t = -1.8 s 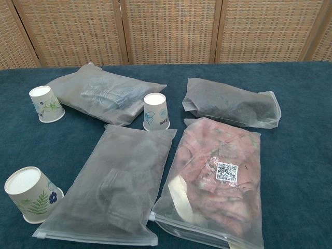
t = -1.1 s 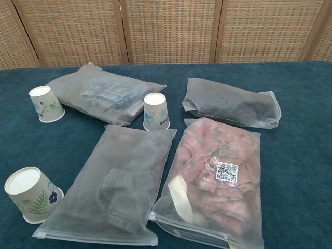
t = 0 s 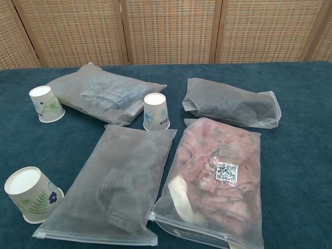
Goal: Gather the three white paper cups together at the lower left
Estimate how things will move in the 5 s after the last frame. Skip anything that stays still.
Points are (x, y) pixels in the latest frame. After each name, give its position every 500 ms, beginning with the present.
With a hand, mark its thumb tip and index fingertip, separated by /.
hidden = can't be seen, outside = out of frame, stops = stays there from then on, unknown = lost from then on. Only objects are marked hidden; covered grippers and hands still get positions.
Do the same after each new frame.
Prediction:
white paper cup with green floral print: (47, 105) (47, 105) (47, 105) (47, 105) (47, 105) (48, 106) (46, 105) (24, 101) (0, 144) (0, 175) (0, 186)
five-fingered robot hand: outside outside (0, 87)/(9, 53) (18, 97)/(29, 68) (32, 105)/(42, 81) (38, 109)/(44, 87) (37, 109)/(43, 86) (12, 106)/(23, 80) (0, 148)/(0, 118) (0, 178)/(0, 148) (0, 189)/(0, 159)

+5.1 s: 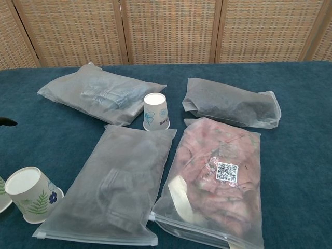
white paper cup with blue floral print: (156, 112) (156, 112) (156, 112) (156, 112) (156, 112) (156, 112) (156, 112) (156, 112) (156, 112) (148, 106) (102, 80)
five-fingered robot hand: (0, 190)/(0, 160) (0, 196)/(1, 168) (0, 189)/(12, 144) outside (39, 87)/(75, 30) (111, 89)/(135, 44) (143, 98)/(159, 68) (147, 107)/(161, 84) (148, 115)/(158, 94) (139, 109)/(150, 87) (87, 84)/(104, 56)

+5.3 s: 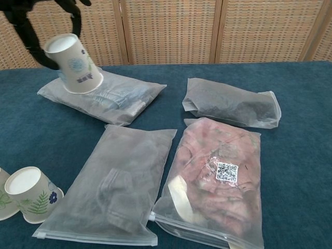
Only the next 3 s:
white paper cup with blue floral print: (74, 65) (16, 113) (0, 152) (0, 158) (0, 162) stops
five-fingered robot hand: (57, 68)/(76, 37) (0, 117)/(12, 85) (0, 155)/(0, 120) (0, 163)/(5, 123) (0, 163)/(14, 114) (0, 155)/(16, 102) outside

